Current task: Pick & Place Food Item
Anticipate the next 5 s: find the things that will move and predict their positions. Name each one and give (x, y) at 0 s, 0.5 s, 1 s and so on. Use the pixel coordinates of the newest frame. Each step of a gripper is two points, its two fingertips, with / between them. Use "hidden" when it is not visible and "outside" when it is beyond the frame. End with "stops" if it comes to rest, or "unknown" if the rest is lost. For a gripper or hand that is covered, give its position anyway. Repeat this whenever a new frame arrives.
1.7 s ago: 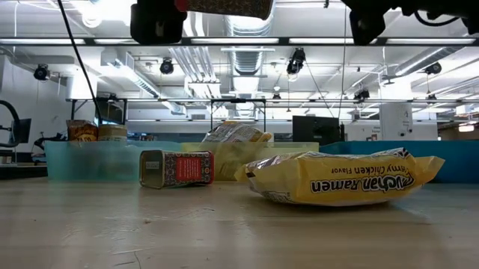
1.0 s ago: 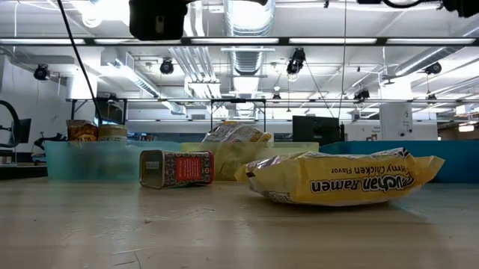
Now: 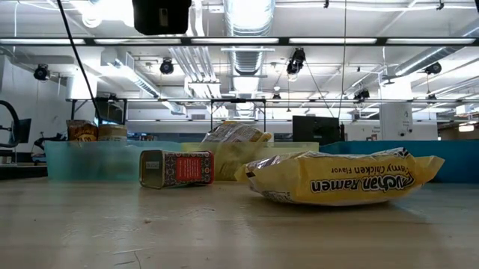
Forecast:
red patterned spice tin: hidden hidden hidden hidden hidden hidden hidden hidden hidden (168, 44) (163, 89)
robot's left gripper: outside outside outside outside outside outside outside outside outside (160, 48)/(171, 31) (152, 93)/(167, 85)
robot's right gripper: outside outside outside outside outside outside outside outside outside outside outside/(274, 11)

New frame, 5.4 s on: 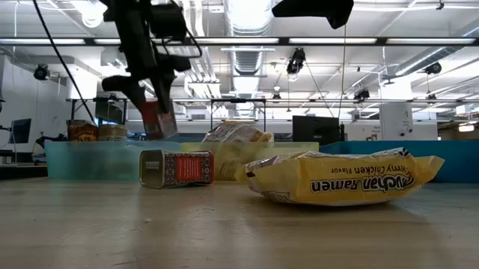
red patterned spice tin: (158, 119) (159, 136) (149, 143) (144, 149) (146, 152) (149, 153) stops
robot's left gripper: (149, 117)/(166, 113) (153, 131)/(170, 130) (143, 138)/(160, 139) (138, 147)/(155, 148) (137, 153)/(155, 153) (136, 154)/(161, 153) (141, 152)/(165, 150) (147, 131)/(169, 125) (143, 108)/(159, 101) (155, 95)/(172, 79) (154, 121)/(174, 107)
robot's right gripper: outside/(274, 12) outside/(275, 15) outside/(276, 15) outside/(277, 17) outside/(277, 17) outside/(277, 17) outside/(277, 18) stops

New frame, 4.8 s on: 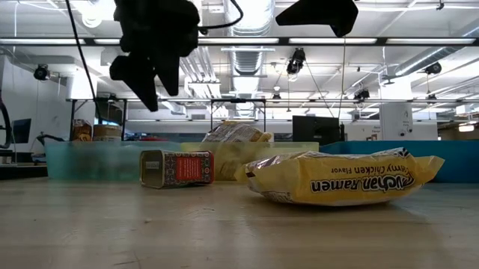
red patterned spice tin: (177, 169) (177, 169) (177, 169) (177, 169) (180, 169) (180, 169) (166, 170) (158, 170) (144, 167) (131, 164) (132, 164)
robot's left gripper: (156, 110)/(175, 95) (159, 123)/(181, 108) (157, 138)/(179, 133) (166, 153)/(185, 151) (167, 164)/(181, 166) (166, 166)/(174, 168) (150, 170)/(146, 170) (145, 170)/(148, 170) (135, 165)/(155, 167) (119, 153)/(134, 165) (121, 154)/(135, 165)
robot's right gripper: outside/(278, 21) outside/(279, 22) (280, 3)/(283, 26) (285, 9)/(287, 30) stops

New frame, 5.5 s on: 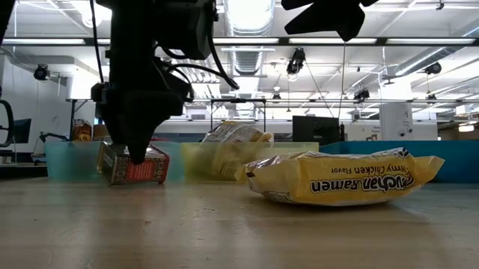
red patterned spice tin: (133, 164) (135, 164) (135, 164) (134, 162) (128, 150) (120, 107) (137, 45) (151, 5) (150, 0) hidden hidden
robot's left gripper: (121, 154)/(135, 165) (122, 155)/(136, 165) (122, 155)/(136, 165) (122, 156)/(133, 166) (117, 144)/(126, 140) (103, 122)/(114, 96) (129, 51)/outside (131, 16)/outside outside outside outside
robot's right gripper: (285, 8)/(287, 30) (285, 8)/(287, 30) (285, 8)/(287, 30) (285, 8)/(287, 30) (285, 8)/(287, 30) (285, 8)/(287, 30) outside/(277, 11) outside outside outside outside

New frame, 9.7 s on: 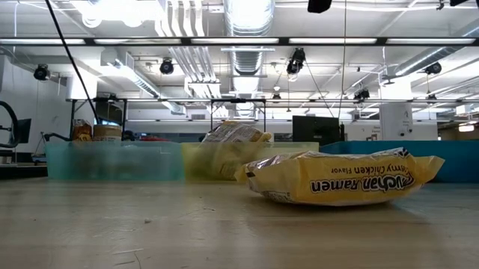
red patterned spice tin: hidden hidden hidden hidden (242, 16) (210, 31) (202, 37) (203, 44) (195, 57) (161, 55) (156, 80)
robot's left gripper: outside outside outside outside outside (206, 43)/outside (195, 63)/(223, 15) (194, 64)/(216, 29) (191, 63)/(206, 37) (160, 61)/(174, 43) (154, 83)/(168, 74)
robot's right gripper: outside outside outside outside outside/(243, 18) (210, 48)/(228, 42) (202, 53)/(223, 44) (204, 57)/(224, 46) (198, 60)/(225, 48) (214, 65)/(234, 55) (263, 55)/(269, 53)

